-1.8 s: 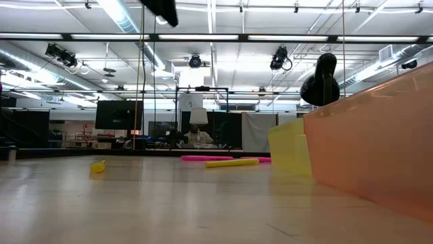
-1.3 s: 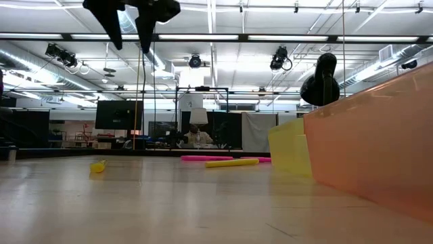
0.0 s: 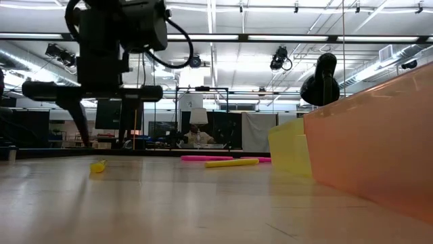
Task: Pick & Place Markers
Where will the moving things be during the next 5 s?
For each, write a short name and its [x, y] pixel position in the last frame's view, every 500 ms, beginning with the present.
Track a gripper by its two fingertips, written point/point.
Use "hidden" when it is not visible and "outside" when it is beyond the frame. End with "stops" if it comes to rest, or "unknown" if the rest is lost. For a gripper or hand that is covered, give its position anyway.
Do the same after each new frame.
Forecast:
yellow marker: [98, 167] [98, 167] [97, 167] [97, 164] [116, 141] [145, 92] [162, 60] [178, 27] hidden hidden hidden
robot's left gripper: [119, 145]/[87, 147] [117, 162]/[88, 164] [105, 170]/[80, 170] [85, 170]/[79, 169] [82, 149]/[79, 148] [123, 108]/[121, 107] [170, 81]/[169, 80] [171, 60]/[170, 59] outside outside outside

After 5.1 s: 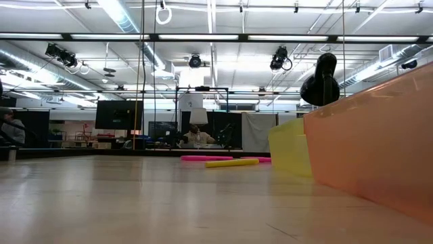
yellow marker: hidden hidden hidden hidden hidden hidden [342, 48] [340, 97] hidden hidden hidden
robot's left gripper: outside outside outside outside outside outside outside outside [197, 2]/outside stops
robot's right gripper: outside outside outside outside outside [338, 23]/[339, 23] [342, 54]/[344, 54] [342, 112]/[344, 112] [340, 147]/[341, 147] [339, 160]/[343, 160] [332, 159]/[349, 161]

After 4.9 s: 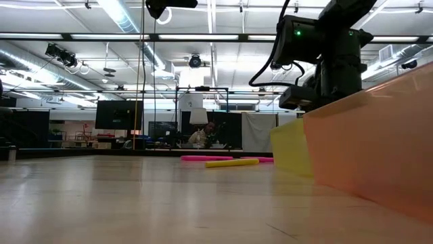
robot's left gripper: [196, 3]/outside [196, 4]/outside [199, 12]/[199, 4] [199, 11]/[199, 3] [199, 12]/[200, 2] [190, 42]/[194, 25] [184, 76]/[187, 66] [179, 106]/[184, 100] [194, 115]/[199, 112] [205, 120]/[209, 117] [208, 133]/[214, 130]
robot's right gripper: [334, 159]/[349, 161] [323, 138]/[338, 142] [295, 85]/[304, 94] [267, 19]/[268, 32] outside outside outside outside outside stops

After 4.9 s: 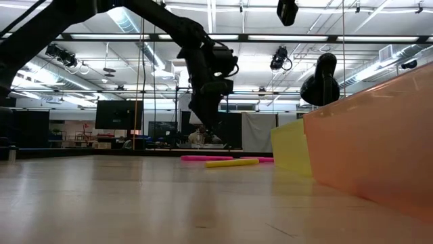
pink marker: [206, 158] [206, 158] [206, 158] [206, 158] [204, 158] [204, 158] [204, 158] [205, 158] [209, 153] [207, 135] [203, 84]
robot's left gripper: [209, 128]/[215, 125] [207, 151]/[214, 148] [201, 155]/[208, 154] [192, 154]/[197, 155] [178, 158]/[180, 158] [177, 162]/[179, 163] [186, 162]/[184, 165] [190, 164]/[190, 165] [189, 161]/[189, 162] [184, 138]/[184, 138] [182, 93]/[183, 90]

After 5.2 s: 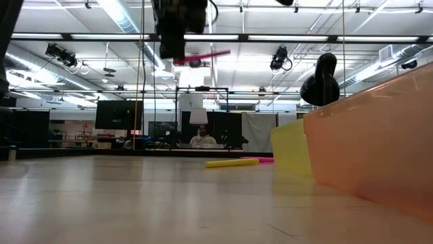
pink marker: [202, 57] hidden hidden hidden hidden hidden hidden hidden [309, 81] hidden hidden
robot's left gripper: [181, 63]/[182, 60] [182, 5]/[180, 0] outside outside outside outside outside outside outside outside outside
robot's right gripper: outside outside outside outside outside outside outside outside [298, 64]/[298, 64] [326, 97]/[327, 98] [326, 135]/[327, 135]

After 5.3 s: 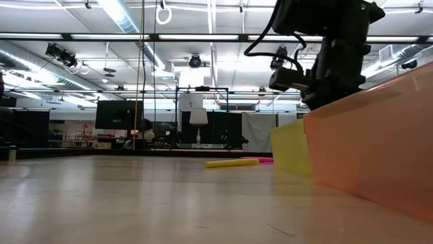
robot's left gripper: outside outside outside [131, 30]/[125, 17] [118, 58]/[114, 46] [123, 60]/[121, 48] [122, 85]/[123, 76] stops
robot's right gripper: [323, 148]/[325, 148] [314, 139]/[332, 144] [290, 69]/[302, 78] outside/[280, 13] outside outside outside outside outside [301, 41]/[292, 45] [300, 69]/[288, 72]

